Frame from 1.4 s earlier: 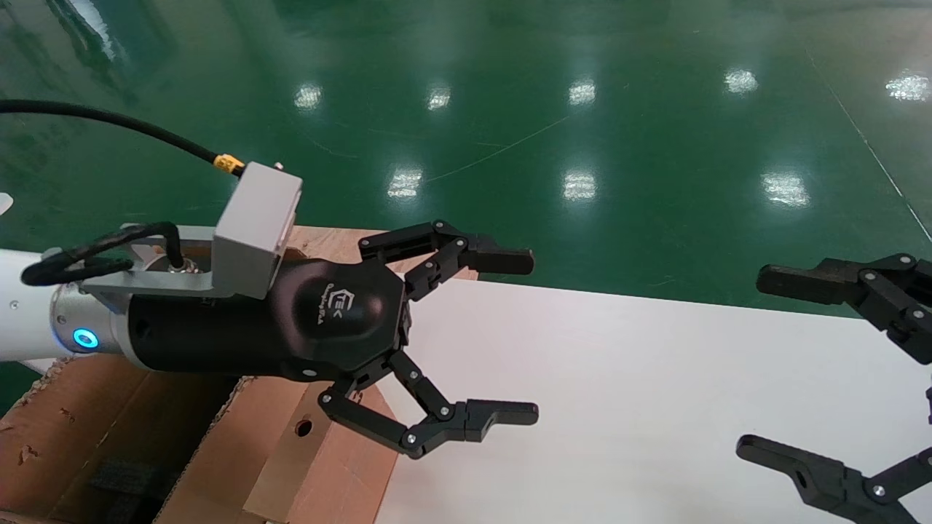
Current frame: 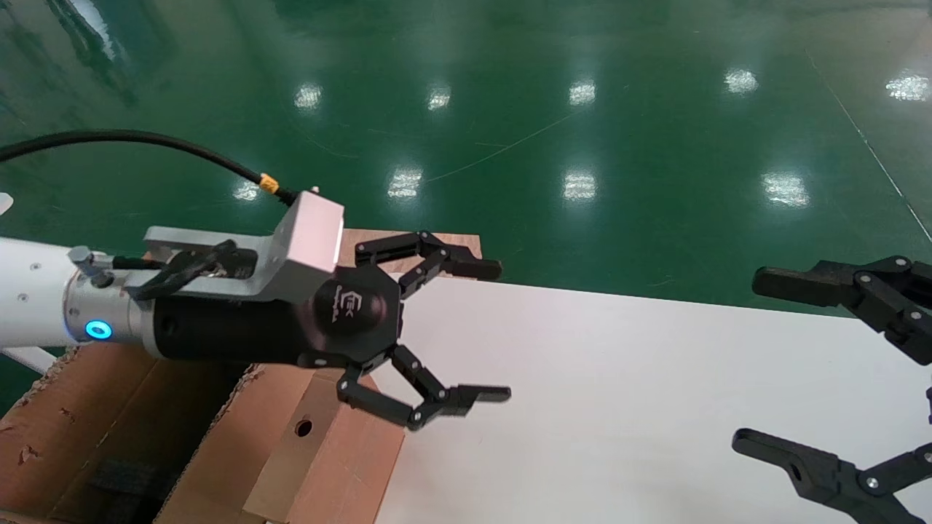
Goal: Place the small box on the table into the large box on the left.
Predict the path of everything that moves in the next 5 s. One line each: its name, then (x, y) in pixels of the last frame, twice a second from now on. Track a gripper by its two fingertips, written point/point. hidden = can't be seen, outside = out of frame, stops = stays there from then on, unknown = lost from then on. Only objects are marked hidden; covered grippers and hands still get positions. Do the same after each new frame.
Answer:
left gripper: (499, 269)/(508, 393) (475, 259)/(493, 363) (451, 250)/(478, 334) (415, 256)/(449, 323) (414, 262)/(447, 327) (392, 283)/(422, 344) (359, 329)/(399, 380) (321, 377)/(375, 417) (302, 403)/(366, 437) (296, 419)/(366, 453) (301, 424)/(359, 450)
right gripper: (754, 279)/(734, 440) (742, 300)/(728, 408) (730, 321)/(721, 377) (721, 339)/(717, 354) (721, 339)/(717, 354) (721, 339)/(717, 354) (721, 339)/(717, 354) (721, 339)/(717, 354) (721, 339)/(717, 354) (721, 339)/(717, 354) (723, 328)/(715, 366)

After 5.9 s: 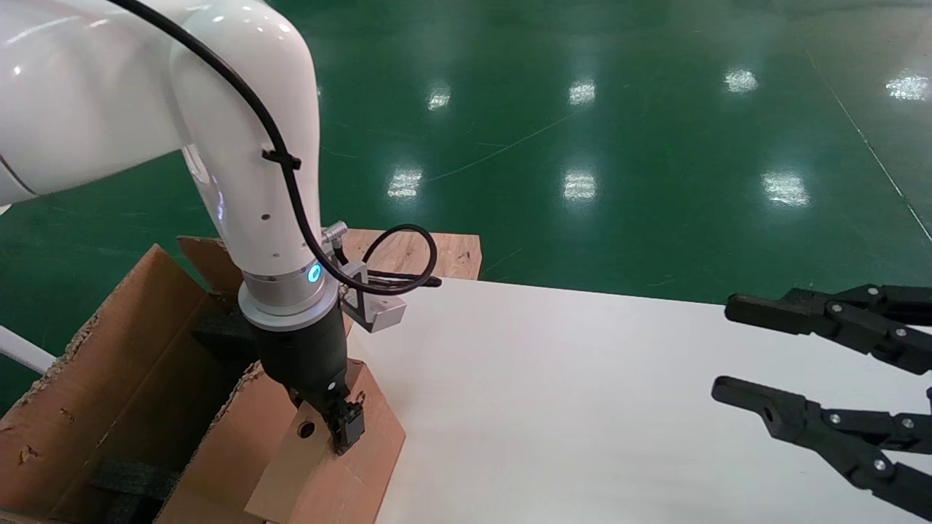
small cardboard box with a round hole: (328, 456) (325, 442) (313, 247) (265, 148) (170, 255) (154, 303) (157, 336) (99, 351) (101, 364) (106, 375) (114, 380)
left gripper: (310, 432)/(348, 445) (311, 413)/(350, 428) (289, 219)/(326, 236) (242, 117)/(277, 136) (165, 217)/(200, 236) (151, 264)/(187, 283) (153, 298)/(189, 316) (105, 313)/(143, 329) (105, 327)/(143, 343) (107, 339)/(146, 355) (114, 346)/(153, 359)
right gripper: (727, 307)/(714, 389) (748, 284)/(728, 426) (756, 279)/(735, 439) stops

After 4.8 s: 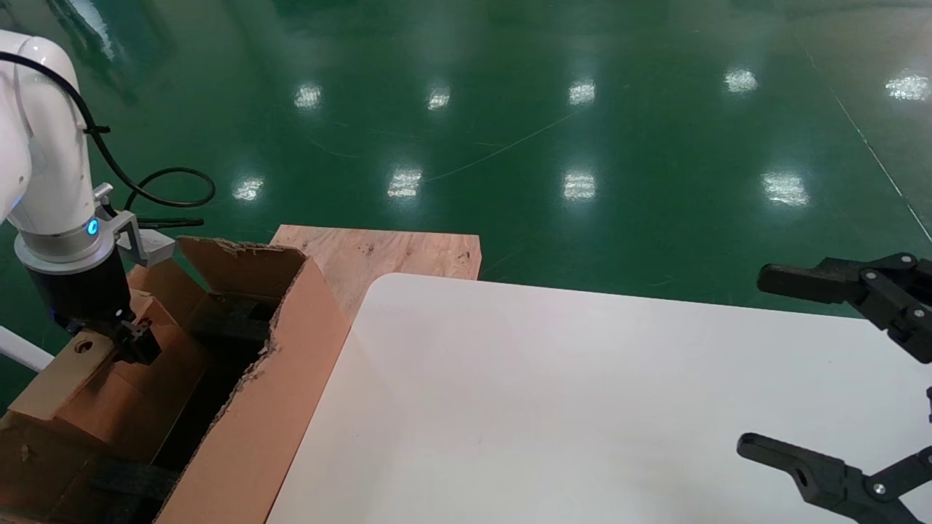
small cardboard box with a round hole: (111, 378) (119, 381) (122, 373) (113, 381) (106, 403) (105, 403) (127, 405) (180, 415) (197, 428) stops
left gripper: (111, 345)/(150, 360) (118, 348)/(157, 358) (118, 338)/(157, 349) (105, 349)/(144, 360) (98, 375)/(136, 384) (94, 376)/(133, 385) (78, 377)/(128, 387) (85, 351)/(152, 364) (201, 294)/(258, 319) (331, 292)/(376, 335) (361, 304)/(400, 351)

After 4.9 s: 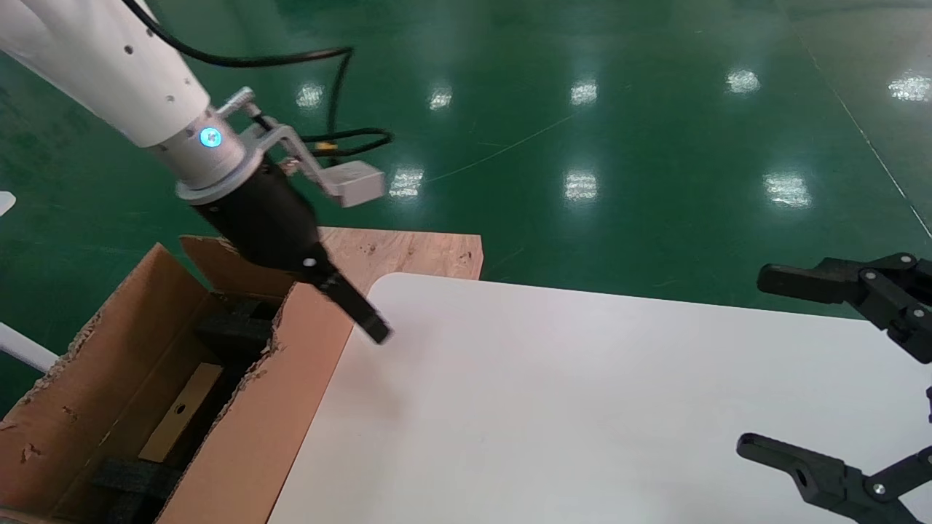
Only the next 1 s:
left gripper: (344, 294)/(384, 339) (472, 365)/(502, 425) (540, 358)/(561, 443)

